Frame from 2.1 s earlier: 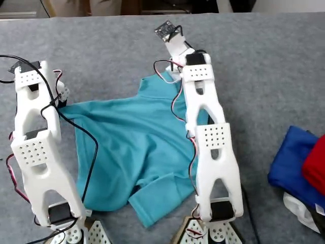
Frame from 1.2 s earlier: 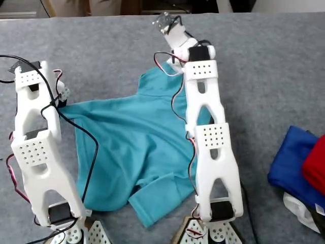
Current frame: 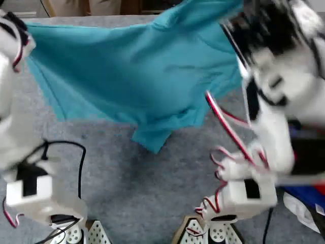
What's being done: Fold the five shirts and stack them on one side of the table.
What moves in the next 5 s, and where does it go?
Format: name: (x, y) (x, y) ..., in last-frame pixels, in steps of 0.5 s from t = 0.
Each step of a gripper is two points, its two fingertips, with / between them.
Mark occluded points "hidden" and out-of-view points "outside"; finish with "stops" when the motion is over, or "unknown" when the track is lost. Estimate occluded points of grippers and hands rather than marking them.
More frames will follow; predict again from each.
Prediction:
teal T-shirt: (142, 73) (153, 113) (165, 143) (176, 138) (176, 139) (160, 149) (144, 159) (144, 162) (147, 162) stops
left gripper: (17, 24)/(23, 23) (8, 63)/(11, 64) (0, 93)/(2, 96) (0, 91)/(2, 93) (5, 89)/(8, 90) (18, 86)/(22, 87) (30, 83)/(36, 83) (64, 102)/(68, 100) (80, 113)/(84, 111) stops
right gripper: (245, 2)/(251, 0) (288, 40)/(292, 38) (323, 71)/(324, 68) outside outside outside (277, 12)/(286, 9) (225, 59)/(244, 50) (174, 92)/(195, 81) (140, 105)/(156, 94) (140, 107)/(152, 100)

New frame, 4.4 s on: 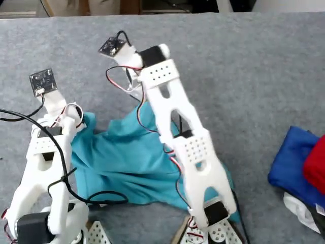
teal T-shirt: (147, 162) (147, 162) (147, 162) (147, 159) (147, 149) (153, 137) (162, 132) (176, 136) (183, 135) (177, 137) (169, 131)
left gripper: (81, 115)/(85, 113) (81, 115)/(85, 113) (81, 115)/(85, 113) (81, 115)/(85, 113) (74, 110)/(78, 108) (36, 85)/(41, 84) (8, 76)/(12, 76) (0, 86)/(2, 89) (9, 90)/(13, 91) (32, 92)/(37, 93) (56, 82)/(62, 82)
right gripper: (140, 104)/(157, 93) (140, 107)/(152, 98) (140, 109)/(148, 104) (141, 99)/(146, 96) (156, 77)/(160, 74) (224, 75)/(232, 73) (289, 76)/(294, 73) (324, 80)/(324, 74) outside outside (259, 33)/(266, 30)

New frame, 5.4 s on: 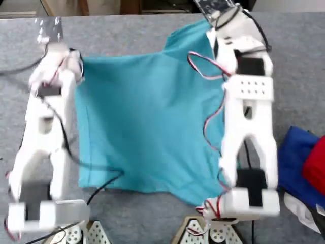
teal T-shirt: (160, 117) (159, 102) (161, 105) (163, 113) (165, 121) (166, 131) (163, 137) (162, 138) (162, 140) stops
left gripper: (77, 59)/(82, 59) (84, 48)/(88, 48) (83, 67)/(88, 66) (88, 91)/(92, 91) (92, 116)/(96, 116) (91, 132)/(95, 132) (88, 142)/(92, 142) (89, 152)/(93, 152) (89, 156)/(93, 156) (86, 156)/(90, 157) (79, 156)/(94, 157)
right gripper: (227, 21)/(233, 19) (214, 8)/(219, 6) (204, 12)/(209, 9) (215, 25)/(220, 22) (227, 38)/(232, 36) (234, 76)/(239, 73) (234, 129)/(239, 126) (231, 158)/(234, 155) (227, 167)/(230, 164) (225, 169)/(228, 165) (225, 168)/(232, 161)

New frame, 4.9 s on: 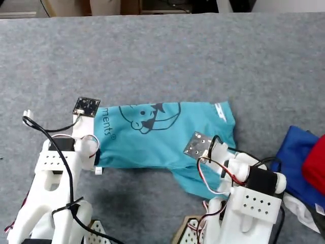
teal T-shirt: (161, 141) (161, 141) (161, 140) (161, 139) (161, 137) (161, 134) stops
left gripper: (83, 161)/(97, 163) (61, 139)/(81, 136) (73, 131)/(92, 128) (86, 123)/(103, 120) (88, 122)/(105, 119) (88, 123)/(105, 121) (85, 131)/(100, 127) (81, 138)/(95, 133) stops
right gripper: (224, 169)/(230, 163) (225, 164)/(238, 151) (220, 147)/(233, 136) (215, 129)/(228, 120) (210, 130)/(222, 120) (205, 135)/(217, 124) (192, 144)/(201, 131) (179, 159)/(185, 146) (178, 168)/(183, 154) (185, 166)/(189, 152) (191, 174)/(195, 160)

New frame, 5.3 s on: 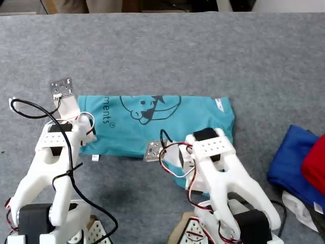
teal T-shirt: (161, 133) (161, 133) (161, 133) (162, 135) (160, 131) (155, 125) stops
left gripper: (81, 138)/(95, 133) (81, 138)/(95, 133) (81, 138)/(95, 133) (81, 138)/(95, 133) (81, 138)/(95, 133) (81, 138)/(95, 133) (81, 138)/(95, 133) (81, 138)/(95, 133) (81, 138)/(95, 133) (80, 137)/(94, 132) (69, 121)/(86, 115)
right gripper: (189, 180)/(193, 167) (192, 183)/(194, 169) (192, 185)/(194, 173) (192, 184)/(192, 178) (192, 154)/(192, 150) (189, 117)/(190, 112) (192, 113)/(193, 104) (193, 120)/(196, 106) (184, 117)/(188, 105) (184, 107)/(188, 95) (211, 113)/(220, 100)

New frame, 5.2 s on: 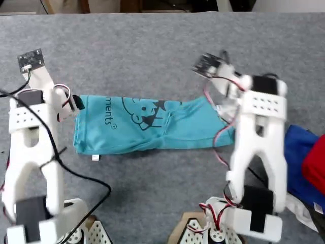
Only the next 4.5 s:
teal T-shirt: (154, 125) (154, 125) (147, 126) (137, 127) (137, 125) (149, 124) (161, 124) stops
left gripper: (64, 114)/(83, 108) (73, 126)/(87, 122) (73, 128)/(80, 126) (74, 125)/(78, 124) (100, 113)/(105, 112) (142, 113)/(146, 114) (176, 115)/(180, 116) (179, 116)/(189, 118) (152, 104)/(164, 106) (119, 90)/(132, 91)
right gripper: (222, 115)/(233, 103) (241, 138)/(252, 127) (244, 142)/(255, 131) (245, 145)/(256, 137) (247, 157)/(257, 154) (248, 160)/(257, 159) (248, 160)/(257, 159) (248, 160)/(257, 159) (247, 152)/(256, 150) (246, 142)/(255, 138)

